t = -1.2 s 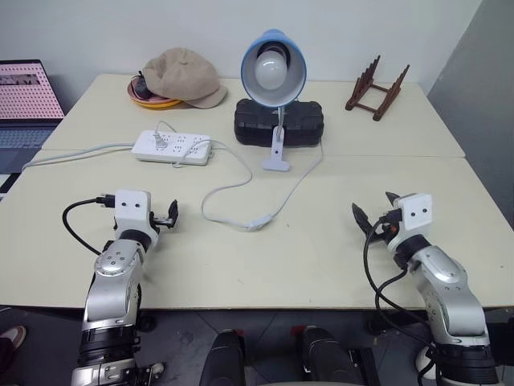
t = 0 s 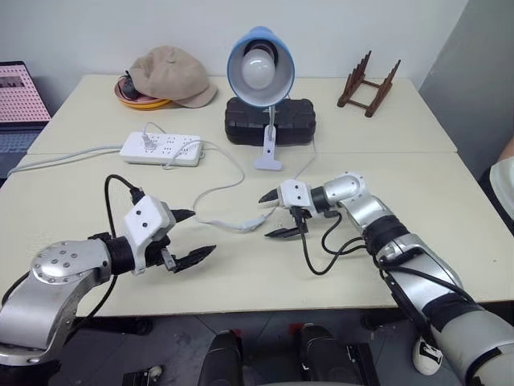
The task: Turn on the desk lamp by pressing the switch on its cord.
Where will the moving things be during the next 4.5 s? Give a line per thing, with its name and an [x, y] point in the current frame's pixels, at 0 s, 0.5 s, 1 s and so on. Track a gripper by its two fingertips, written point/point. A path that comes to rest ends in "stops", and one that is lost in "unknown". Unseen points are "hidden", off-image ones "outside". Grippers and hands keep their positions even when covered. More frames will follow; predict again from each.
white inline cord switch: [254, 224] [254, 224] [269, 205] [283, 199] [286, 211] [286, 213] [287, 214] [289, 213] [296, 203] [308, 212]
left gripper: [196, 213]/[217, 246] [189, 218]/[212, 249] [205, 224]/[227, 250] [239, 219]/[257, 238] [275, 208]/[288, 222] [281, 209]/[290, 220] [282, 210]/[288, 217] [275, 210]/[282, 218] [243, 202]/[259, 223] [228, 197]/[247, 228]
right gripper: [258, 202]/[264, 236] [255, 211]/[260, 232] [274, 203]/[274, 216] [290, 205]/[288, 214] [295, 220]/[291, 229] [295, 221]/[292, 230] [296, 222]/[292, 231] [297, 219]/[294, 229] [303, 205]/[301, 215] [316, 193]/[314, 216]

